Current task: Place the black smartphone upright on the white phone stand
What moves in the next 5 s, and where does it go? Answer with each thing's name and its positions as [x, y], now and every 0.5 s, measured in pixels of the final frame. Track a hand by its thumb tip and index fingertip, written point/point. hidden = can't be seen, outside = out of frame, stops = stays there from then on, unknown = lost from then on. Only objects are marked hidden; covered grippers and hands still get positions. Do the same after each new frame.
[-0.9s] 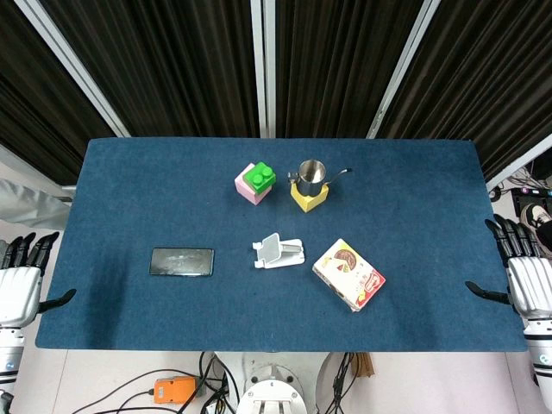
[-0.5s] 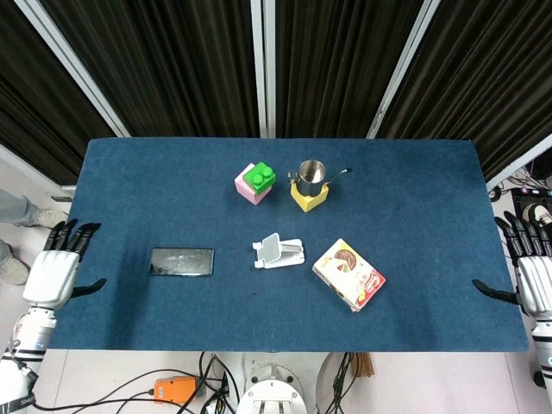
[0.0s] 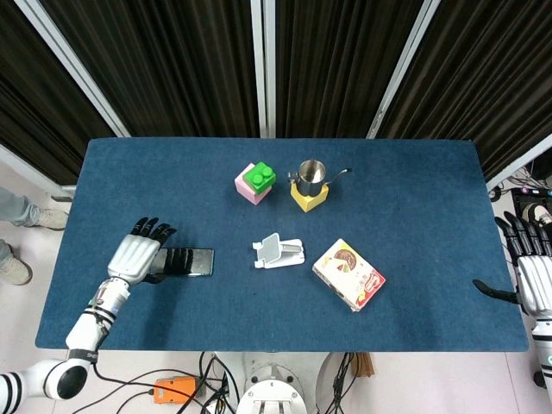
black smartphone: [182, 262] [182, 262] [182, 262] [183, 255] [185, 250] [222, 233] [256, 237] [268, 239] [270, 240] [271, 243] [274, 244]
left robot hand: [164, 277]/[176, 230] [179, 283]/[190, 238] [183, 281]/[190, 236] [188, 274]/[190, 235] [191, 269]/[191, 230] [227, 252]/[226, 213] [262, 255]/[259, 219] [275, 256]/[270, 222] [279, 257]/[273, 223] stops

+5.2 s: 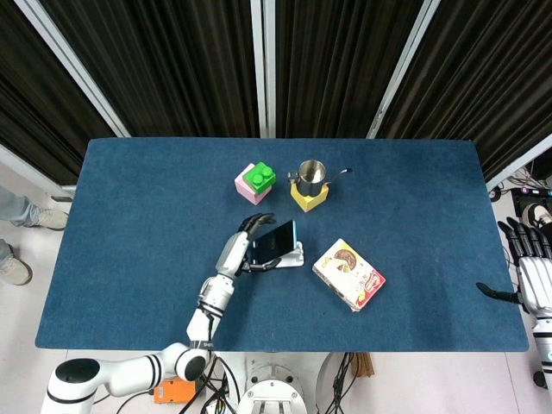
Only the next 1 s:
left robot hand: [280, 260]/[275, 221] [227, 255]/[221, 203] [125, 259]/[112, 209]

